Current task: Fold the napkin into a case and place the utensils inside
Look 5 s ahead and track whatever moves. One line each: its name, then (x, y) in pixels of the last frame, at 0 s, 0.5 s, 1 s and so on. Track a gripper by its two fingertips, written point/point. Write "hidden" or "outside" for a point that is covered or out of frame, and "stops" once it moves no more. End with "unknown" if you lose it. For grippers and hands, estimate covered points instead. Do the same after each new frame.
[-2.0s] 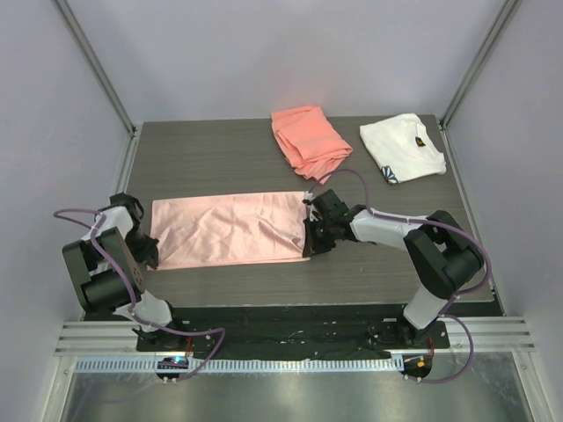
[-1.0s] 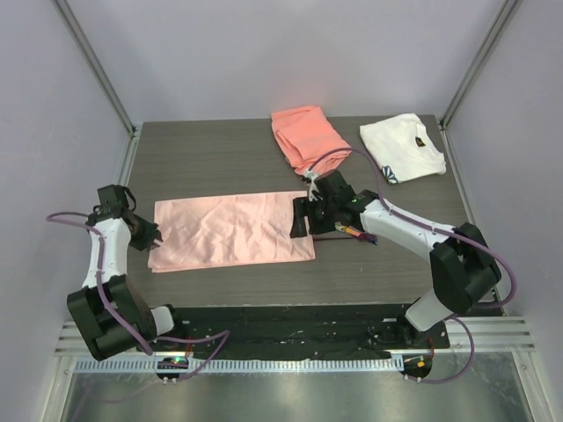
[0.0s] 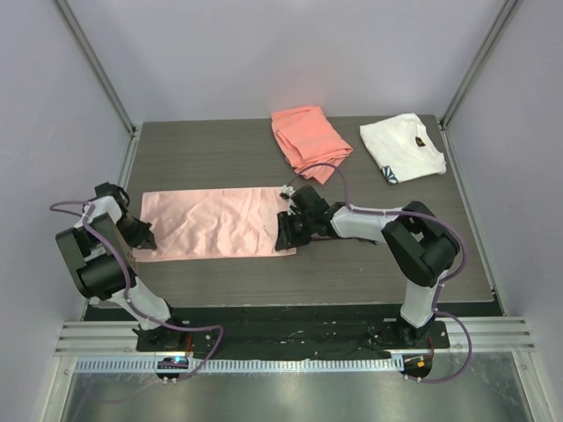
robot's left gripper: (155, 247)/(155, 247) (140, 244)/(144, 238) (138, 258)/(141, 251) (142, 256)/(144, 252) (145, 254)/(147, 251) (145, 255)/(147, 250) (142, 256)/(145, 250) (140, 261)/(142, 257) (138, 257)/(140, 251) stops
robot's right gripper: (277, 248)/(285, 246) (279, 250)/(293, 248) (292, 249)/(304, 247) (298, 251)/(303, 250) (297, 254)/(301, 253) (298, 249)/(298, 249) stops

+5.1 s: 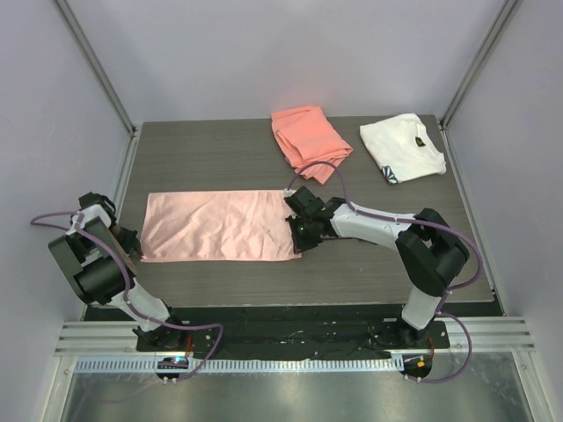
robot's left gripper: (140, 256)/(140, 256) (139, 247)/(139, 247) (147, 257)/(147, 257) (141, 262)/(147, 252) (171, 222)/(172, 222) (163, 239)/(163, 239) (149, 242)/(150, 240) (210, 200)/(210, 200) (210, 205)/(210, 205) (207, 206)/(207, 206) (205, 207)/(205, 207)
robot's right gripper: (296, 251)/(296, 251) (299, 246)/(299, 246) (306, 250)/(306, 250) (303, 254)/(312, 252) (284, 212)/(300, 208) (280, 211)/(286, 210) (265, 201)/(273, 201) (245, 199)/(245, 199) (258, 195)/(258, 195) (279, 187)/(279, 187) (268, 195)/(268, 195)

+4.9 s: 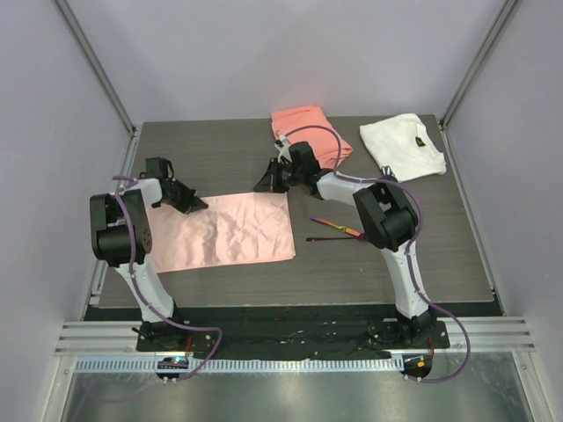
light pink napkin: (214, 231) (212, 233) (212, 235) (234, 225) (235, 224) (233, 224) (232, 224) (231, 224) (229, 223) (225, 221) (224, 221)
robot's left gripper: (206, 206)/(206, 206) (203, 208)/(204, 207) (179, 213)/(179, 212) (178, 205)/(179, 204) (175, 205)/(175, 204) (168, 205)/(168, 204) (156, 200)/(156, 200) (174, 187)/(174, 187) (189, 204)/(189, 204) (196, 188)/(201, 185) (225, 207)/(233, 203)
robot's right gripper: (257, 189)/(257, 189) (281, 195)/(281, 195) (258, 216)/(258, 216) (280, 207)/(280, 207) (225, 198)/(225, 198) (221, 201)/(221, 201) (221, 201)/(221, 201) (221, 202)/(221, 202) (215, 195)/(215, 195) (256, 189)/(272, 187) (282, 207)/(306, 200)

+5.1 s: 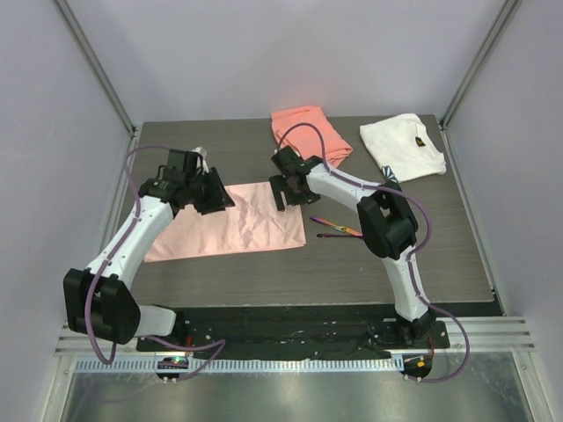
light pink napkin: (224, 221) (229, 220) (229, 219) (252, 209) (258, 207) (252, 212) (246, 216) (242, 218) stops
robot's left gripper: (226, 207)/(234, 203) (229, 213)/(236, 210) (232, 217)/(238, 214) (243, 207)/(247, 204) (271, 204)/(274, 202) (214, 215)/(216, 213) (212, 235)/(214, 234) stops
robot's right gripper: (284, 210)/(307, 203) (291, 213)/(304, 210) (292, 206)/(292, 206) (301, 182)/(301, 182) (306, 182)/(306, 182) (278, 182)/(278, 182) (243, 201)/(243, 201) (227, 205)/(227, 205) (222, 217)/(222, 217) (217, 212)/(217, 212) (218, 215)/(218, 215)

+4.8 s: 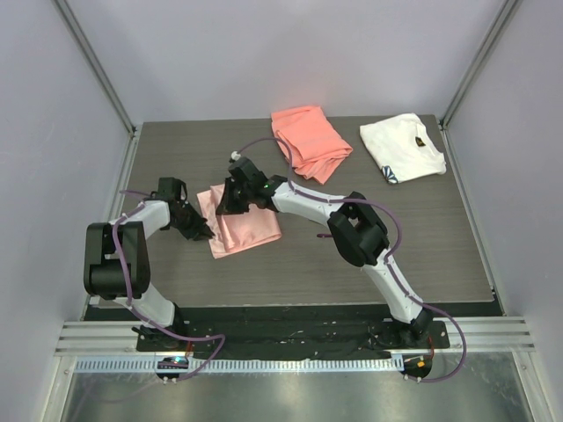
robot's left gripper: (211, 236)/(213, 234) (211, 236)/(213, 234) (211, 236)/(213, 234) (211, 236)/(213, 234) (211, 236)/(213, 234) (210, 237)/(212, 235) (210, 237)/(212, 235) (209, 237)/(213, 233) (192, 224)/(201, 214) (209, 203)/(221, 198) (213, 197)/(228, 197)
robot's right gripper: (218, 214)/(218, 214) (221, 216)/(221, 216) (228, 216)/(228, 216) (241, 206)/(241, 206) (260, 186)/(260, 186) (235, 206)/(235, 206) (228, 214)/(228, 214) (218, 216)/(223, 215) (234, 194)/(249, 195) (255, 211)/(269, 210) (262, 232)/(263, 232)

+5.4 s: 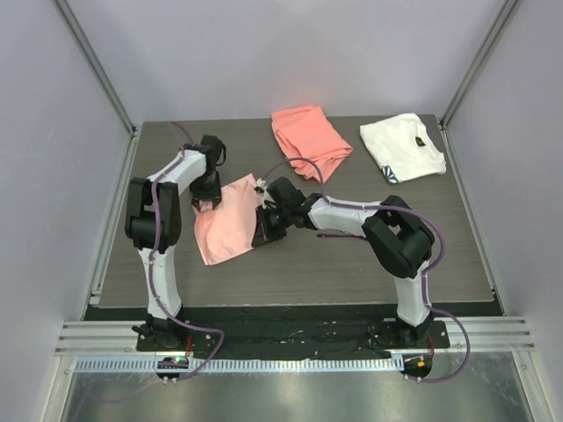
light pink napkin: (230, 220) (230, 220) (237, 203) (240, 200) (243, 211) (245, 219) (245, 221) stops
robot's left gripper: (200, 209)/(212, 208) (181, 189)/(195, 183) (192, 186)/(202, 180) (222, 183)/(222, 183) (221, 216)/(221, 216) (210, 226)/(223, 213) (221, 252)/(228, 244) (216, 268)/(225, 256) (214, 276)/(221, 266) (209, 281)/(215, 273) (212, 278)/(224, 262)
robot's right gripper: (254, 244)/(254, 244) (259, 241)/(259, 241) (276, 188)/(276, 188) (268, 179)/(272, 178) (283, 225)/(289, 224) (284, 234)/(303, 237) (283, 234)/(303, 238) (282, 236)/(300, 242) (283, 239)/(298, 244) (281, 240)/(291, 244) (282, 242)/(291, 245)

